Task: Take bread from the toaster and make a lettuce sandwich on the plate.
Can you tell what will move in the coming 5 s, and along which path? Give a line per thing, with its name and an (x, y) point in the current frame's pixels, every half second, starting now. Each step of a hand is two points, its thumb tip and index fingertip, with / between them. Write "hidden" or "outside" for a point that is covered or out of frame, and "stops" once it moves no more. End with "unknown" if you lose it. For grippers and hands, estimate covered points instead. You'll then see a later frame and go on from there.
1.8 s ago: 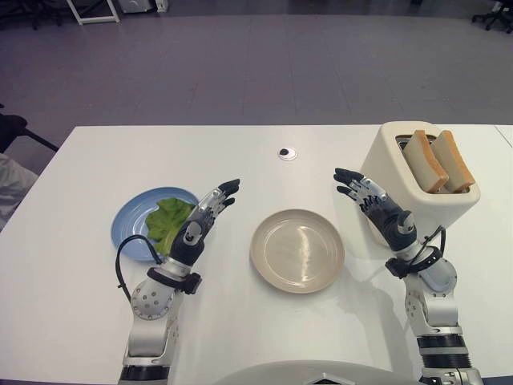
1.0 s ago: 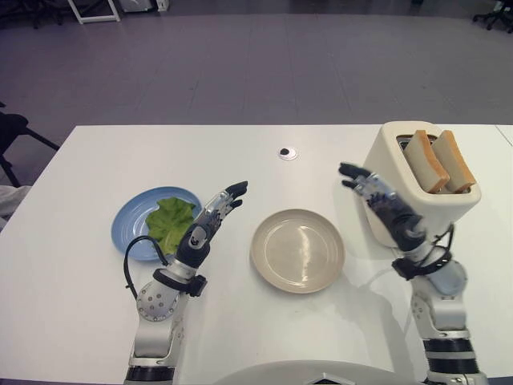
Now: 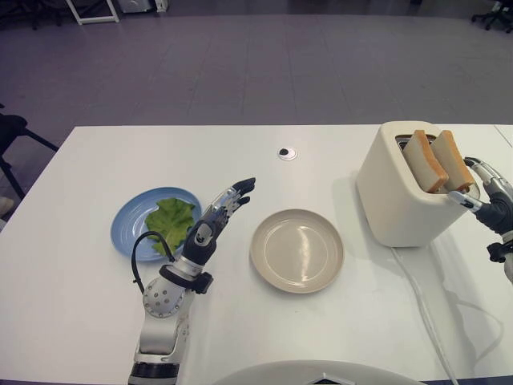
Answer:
slice of white bread: (447, 168) (446, 164) (476, 82) (333, 219) (299, 253) (295, 257) stops
green lettuce leaf: (171, 225) (171, 225) (171, 225) (171, 225) (171, 225) (171, 225) (171, 225) (167, 219) (157, 204) (184, 188) (264, 221)
left robot hand: (200, 238)/(255, 180) (200, 238)/(255, 179) (199, 237)/(254, 178) (200, 236)/(254, 176) (200, 236)/(255, 176) (195, 237)/(220, 184) (188, 236)/(169, 198) (184, 225)/(169, 196) (168, 207)/(163, 183) (190, 188)/(195, 169) (272, 226)/(278, 213)
right robot hand: (449, 194)/(465, 160) (452, 181)/(465, 164) outside (322, 221)/(319, 210) (323, 221)/(307, 205) (330, 220)/(298, 192) (339, 222)/(296, 181) (339, 226)/(294, 184) (339, 225)/(295, 181) (347, 217)/(303, 172) (367, 197)/(325, 153)

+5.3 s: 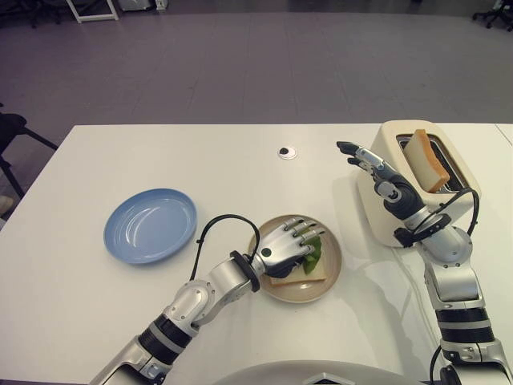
slice of white bread: (295, 257) (295, 257) (295, 257) (295, 257) (295, 257) (295, 258) (293, 260) (292, 261) (289, 264) (286, 265) (286, 261)
slice of white bread: (422, 167) (422, 167) (422, 167) (421, 166) (429, 148) (447, 99) (375, 174) (302, 250) (300, 256) (299, 260) (298, 256)
green lettuce leaf: (297, 249) (293, 247) (293, 247) (293, 247) (293, 247) (293, 247) (291, 248) (289, 249) (285, 249) (283, 249) (283, 245)
beige plate: (294, 258) (294, 258) (294, 258) (294, 258) (294, 258) (294, 259) (293, 261) (293, 263) (289, 265) (287, 267) (287, 263)
left robot hand: (307, 258)/(313, 249) (319, 278)/(329, 234) (225, 228)/(237, 174) (228, 230)/(240, 176) (231, 232)/(241, 178) (233, 234)/(242, 179) (234, 234)/(243, 180) (234, 233)/(244, 180) (247, 255)/(260, 200) (253, 287)/(267, 240) (238, 339)/(245, 328)
right robot hand: (377, 187)/(337, 144) (376, 188)/(336, 144) (425, 168)/(442, 106) (417, 188)/(434, 146) (438, 161)/(451, 142) (484, 96)/(493, 89) (398, 164)/(404, 152) (312, 233)/(316, 216) (335, 245)/(310, 211) (355, 271)/(314, 230) (367, 332)/(349, 315)

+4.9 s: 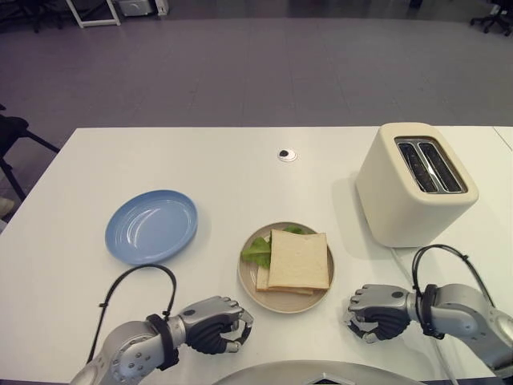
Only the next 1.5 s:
slice of white bread: (286, 265) (284, 244) (281, 223) (279, 201)
slice of white bread: (299, 260) (296, 238) (293, 217) (289, 195)
green lettuce leaf: (283, 249) (281, 229) (280, 209) (278, 188)
beige plate: (287, 267) (285, 245) (283, 222) (281, 200)
left robot hand: (240, 344)/(244, 338) (230, 316)/(250, 288) (219, 288)/(256, 239) (209, 261)/(263, 189)
right robot hand: (365, 338)/(350, 324) (374, 305)/(344, 278) (384, 272)/(338, 232) (394, 238)/(332, 186)

